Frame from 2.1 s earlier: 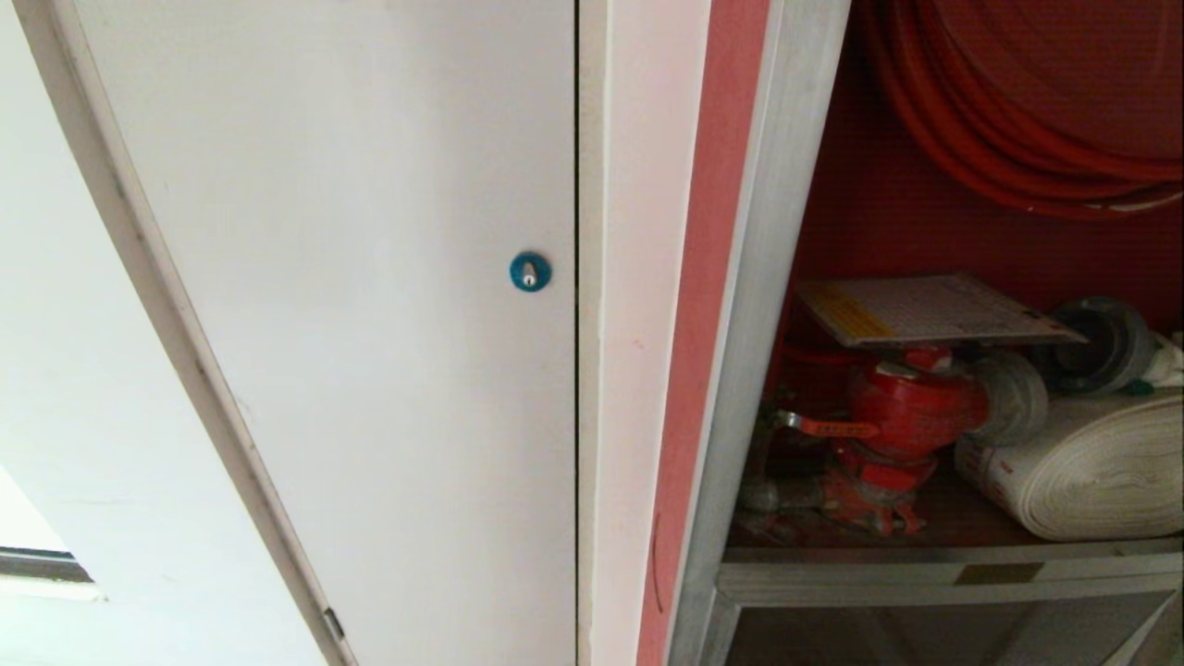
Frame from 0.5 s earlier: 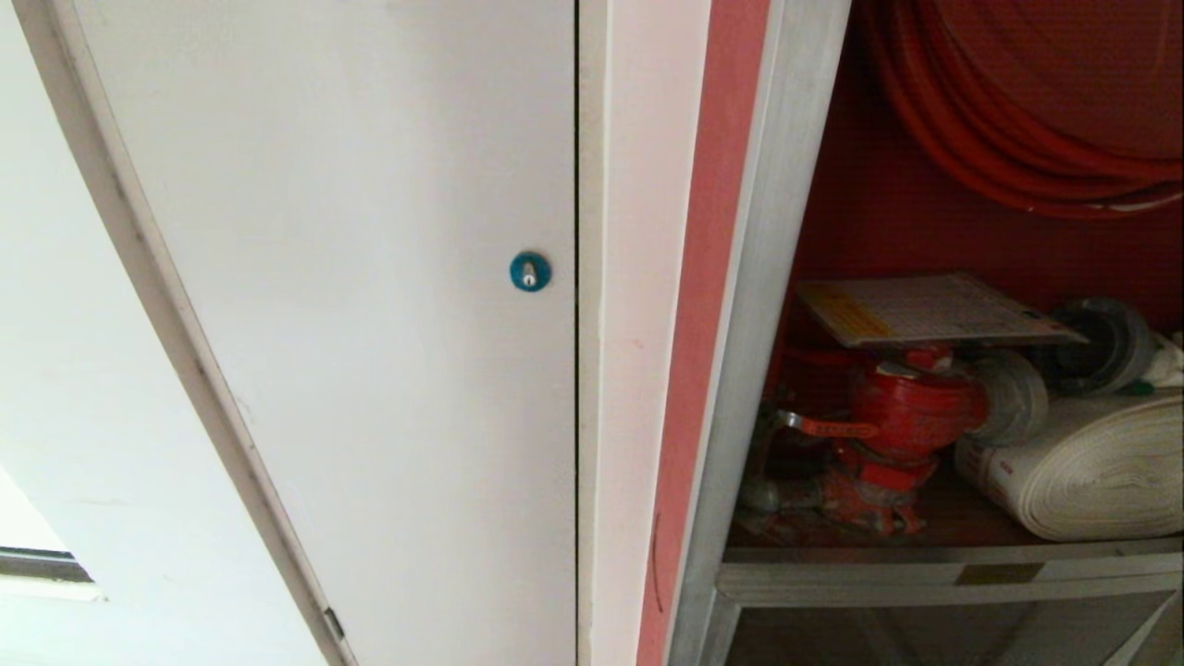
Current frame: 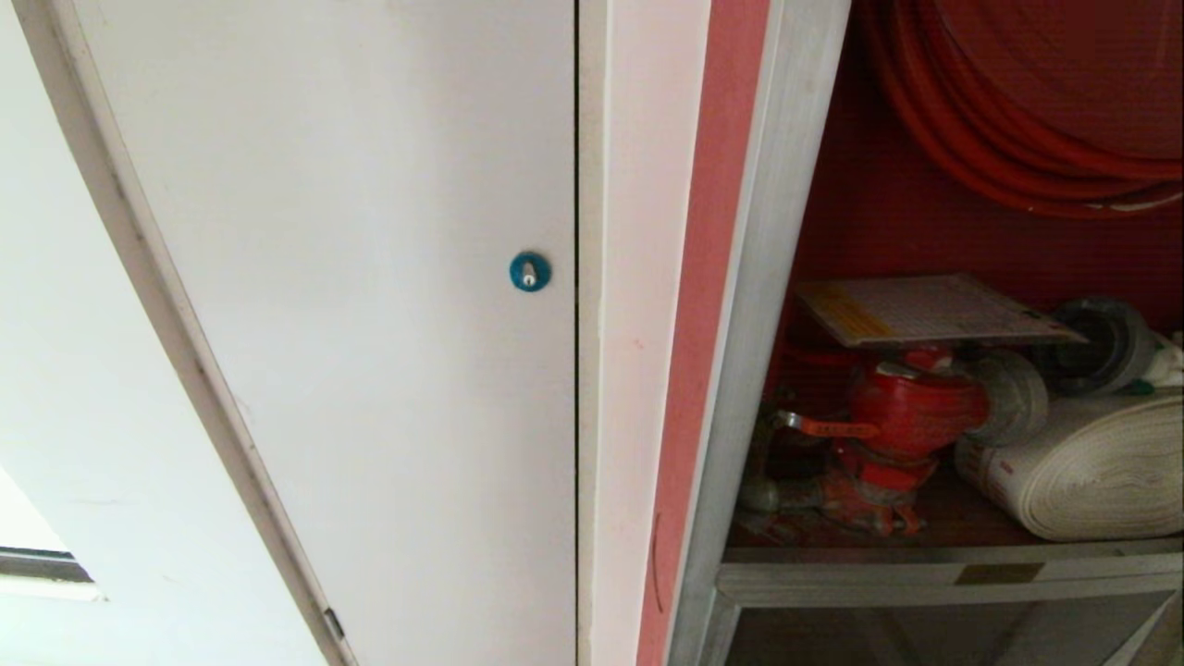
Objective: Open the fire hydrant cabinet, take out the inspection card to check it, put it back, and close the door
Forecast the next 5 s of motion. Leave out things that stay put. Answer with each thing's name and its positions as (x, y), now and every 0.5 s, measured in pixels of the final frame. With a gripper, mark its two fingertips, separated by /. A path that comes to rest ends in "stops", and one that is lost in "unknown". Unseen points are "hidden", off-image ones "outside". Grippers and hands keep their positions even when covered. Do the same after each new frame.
metal-framed frosted glass cabinet door: hidden hidden hidden hidden (1134, 578) (1065, 400) (1005, 290) (964, 225) (946, 213) stops

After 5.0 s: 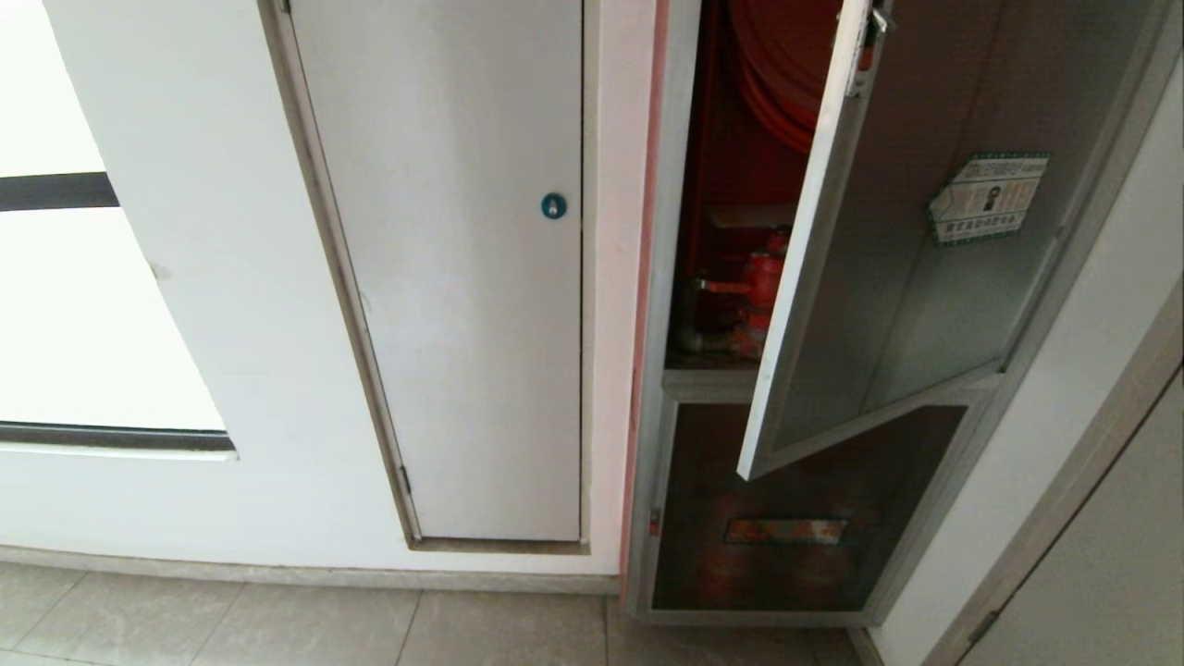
robot's right gripper: outside outside outside (924, 529)/outside outside (1141, 401)/(1143, 400) (902, 317)/(904, 317) (808, 277)/(810, 277) (790, 230)/(792, 231) (786, 240)/(788, 240) (800, 237)/(802, 237)

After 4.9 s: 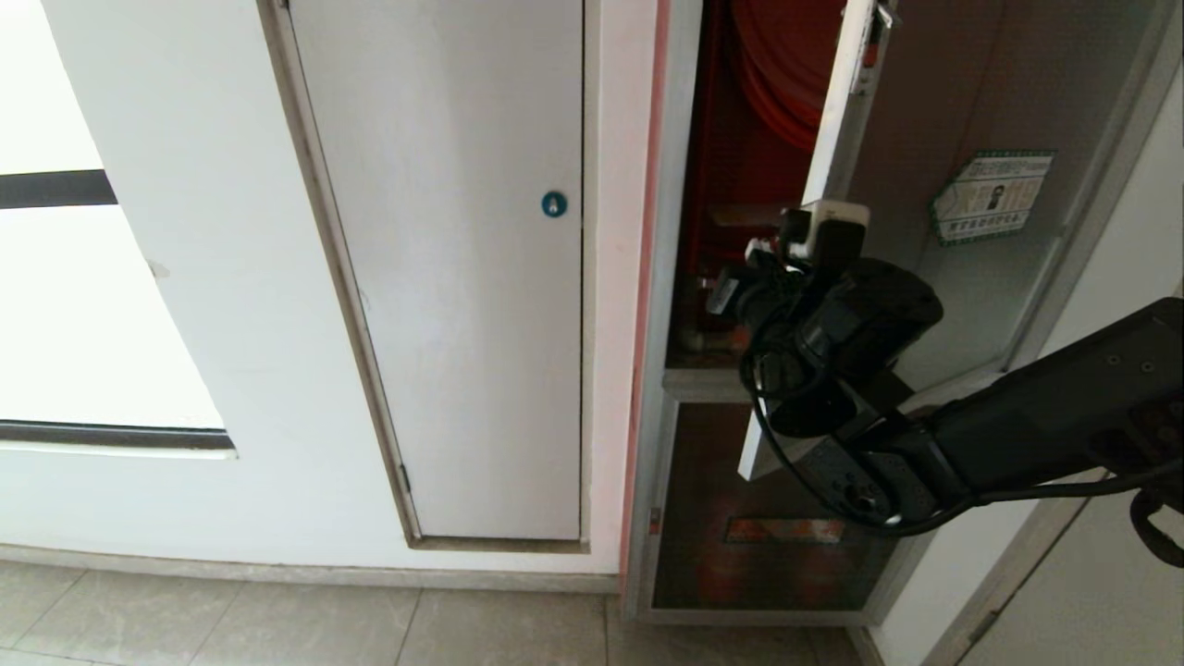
metal-framed frosted glass cabinet door: (944, 211) (944, 211) (947, 211) (953, 212) (964, 216) (982, 221) (1003, 229) (1022, 243) (1045, 267) (1081, 314) (1096, 341)
robot's right gripper: (797, 238)/(799, 238) (804, 237)/(806, 237) (816, 241)/(818, 241) (829, 247)/(831, 248) (850, 256)/(853, 257) (887, 250)/(890, 250) (929, 254)/(931, 255) (970, 258)/(972, 258) (1011, 273)/(1014, 274) (1079, 282)/(1082, 282) (1166, 284)/(1169, 285)

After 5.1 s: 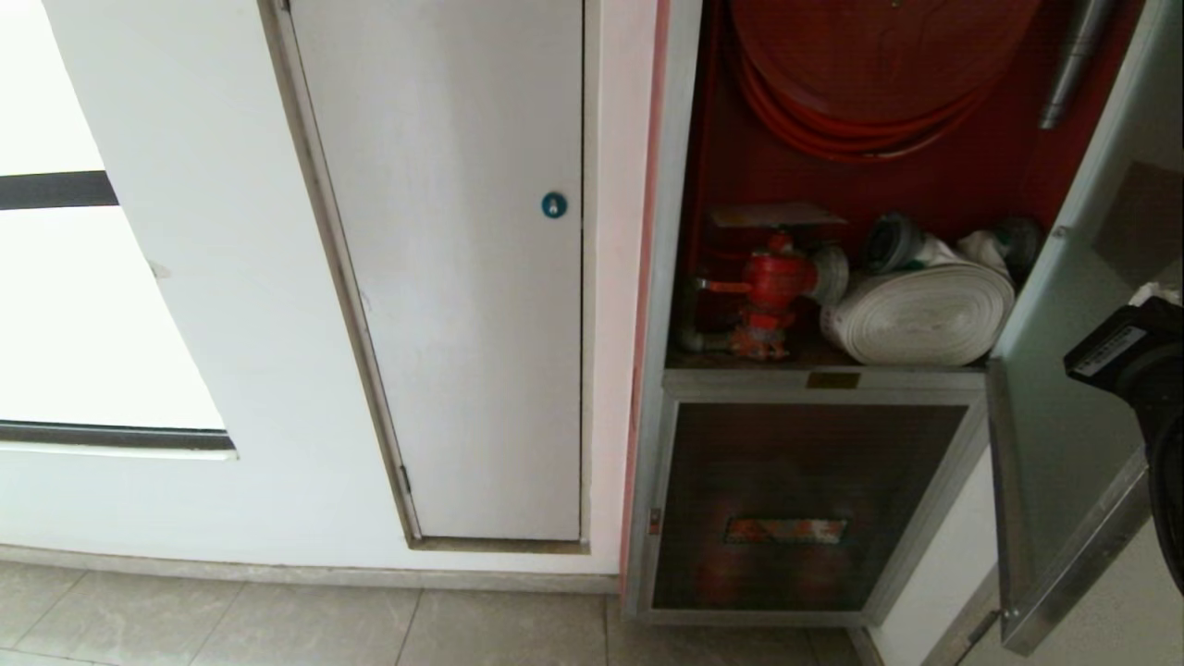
metal-framed frosted glass cabinet door: (1099, 348) (1108, 329) (1112, 314) (1113, 303) (1114, 296) stops
robot's right gripper: outside (1002, 170)/(1002, 171) outside outside outside outside outside outside outside outside outside

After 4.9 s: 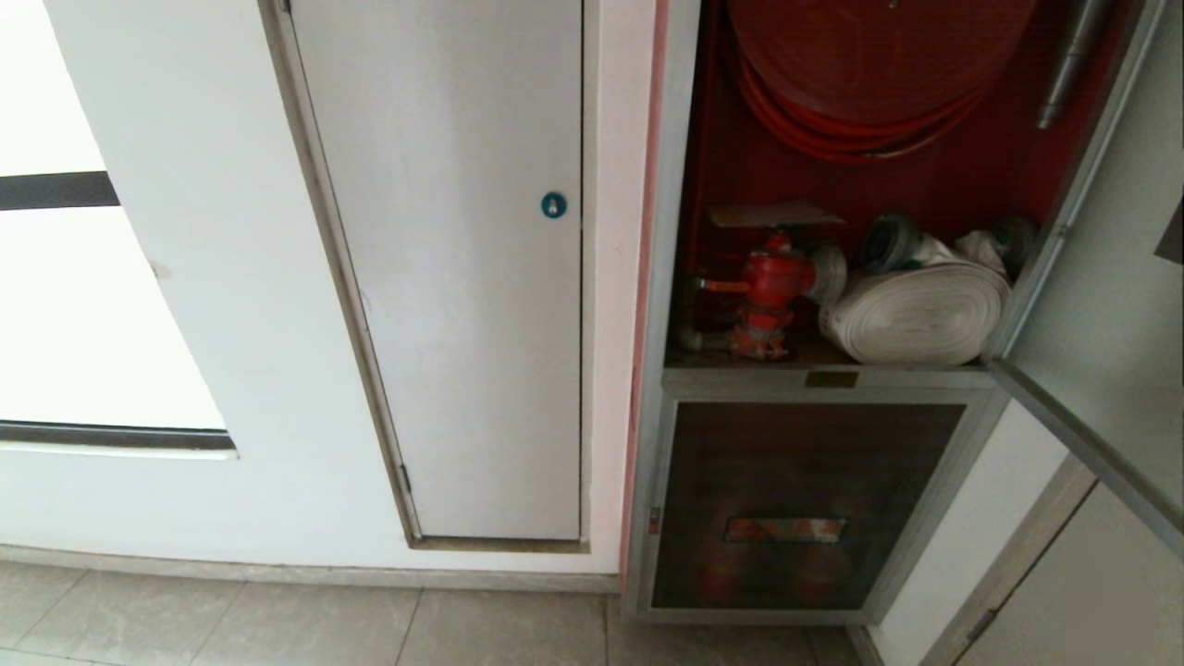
metal-framed frosted glass cabinet door: (1116, 289) (1116, 289) (1116, 289) (1116, 289) (1116, 289) (1117, 291) (1126, 312) (1147, 374) (1167, 433) (1177, 477) hidden

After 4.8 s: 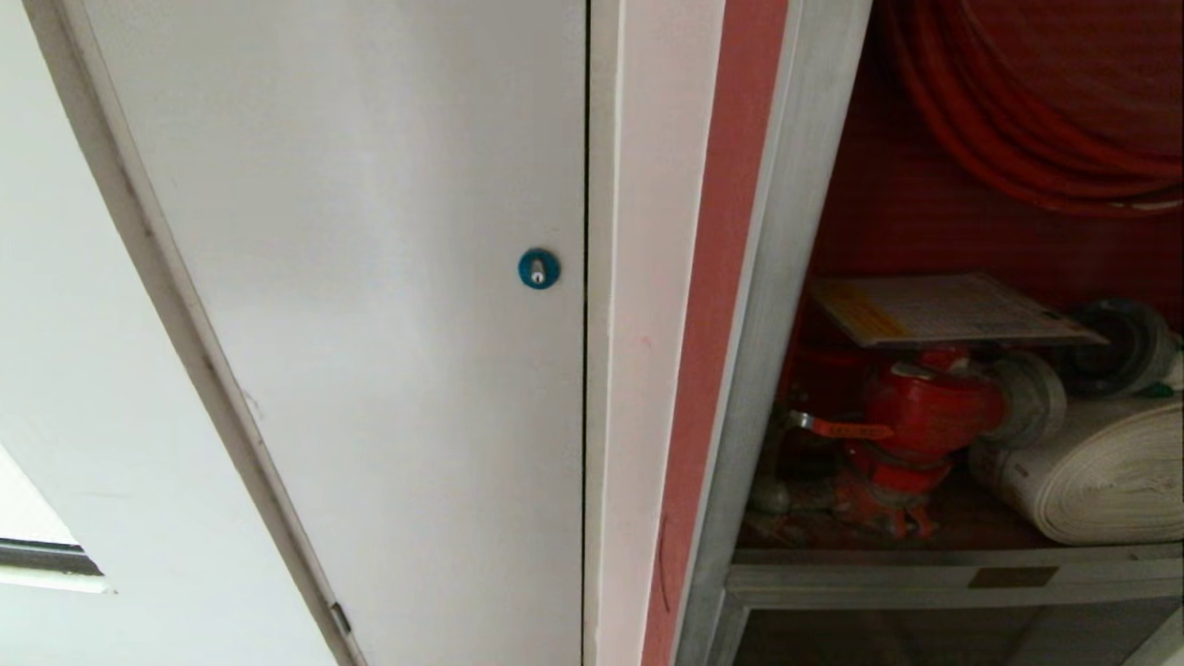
robot's right gripper: outside outside outside outside outside (918, 539)/(918, 538) outside (1179, 387)/(1179, 389) (999, 365)/(999, 368) (966, 305)/(976, 366) (923, 279)/(941, 366)

